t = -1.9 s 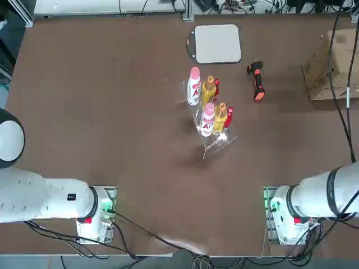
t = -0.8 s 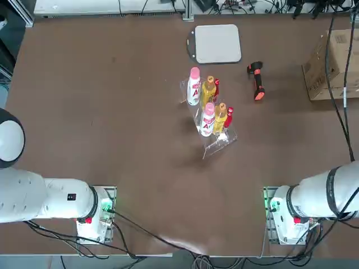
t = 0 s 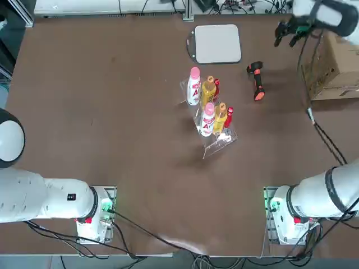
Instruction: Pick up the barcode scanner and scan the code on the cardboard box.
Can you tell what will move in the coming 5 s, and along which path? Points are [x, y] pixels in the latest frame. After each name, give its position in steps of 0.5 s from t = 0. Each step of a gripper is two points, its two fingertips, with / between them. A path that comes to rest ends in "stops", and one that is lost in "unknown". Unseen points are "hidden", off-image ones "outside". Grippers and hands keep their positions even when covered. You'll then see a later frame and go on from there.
black and orange barcode scanner: [256, 80] [256, 80] [256, 80] [256, 80] [256, 80] [257, 80] [258, 79] [258, 76] [270, 58] [306, 41] [343, 37]
right gripper: [275, 46]/[292, 47] [266, 71]/[279, 72] [256, 76]/[270, 77] [255, 79]/[268, 80] [253, 83]/[266, 82] [253, 84]/[264, 84] [254, 83]/[262, 84] [255, 80]/[262, 81] [267, 62]/[274, 62] [302, 46]/[311, 47] [338, 42]/[348, 43]

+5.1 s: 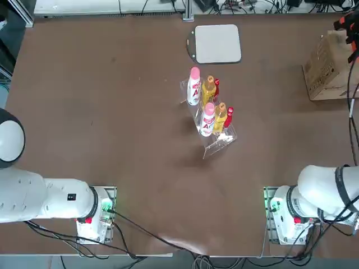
black and orange barcode scanner: [351, 36] [351, 38] [350, 40] [352, 43] [352, 45] [340, 40] [314, 30] [273, 38] [253, 60] [241, 75] [242, 79]
right gripper: [347, 42]/[357, 43] [346, 44]/[356, 45] [346, 46]/[356, 47] [347, 49]/[357, 50] [348, 50]/[358, 51] [335, 45]/[345, 46] [308, 35]/[318, 36] [268, 42]/[277, 43] [249, 64]/[256, 65] [238, 78]/[245, 79] [238, 82]/[245, 83]

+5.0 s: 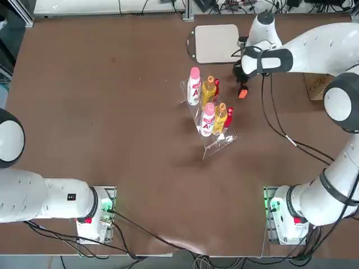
black and orange barcode scanner: [242, 79] [248, 75] [254, 75] [256, 79] [256, 80] stops
right gripper: [238, 82]/[245, 83] [244, 78]/[251, 79] [250, 78]/[257, 80] [251, 82]/[259, 83] [251, 82]/[261, 82] [252, 73]/[267, 73] [266, 48]/[282, 49] [292, 22]/[311, 24] [310, 12]/[329, 12] [312, 12]/[331, 12] [307, 13]/[326, 13]

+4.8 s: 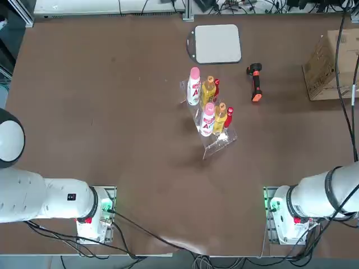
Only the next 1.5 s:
right gripper: [309, 12]/[328, 12] [305, 13]/[325, 13] [302, 14]/[321, 14] [300, 14]/[320, 14]

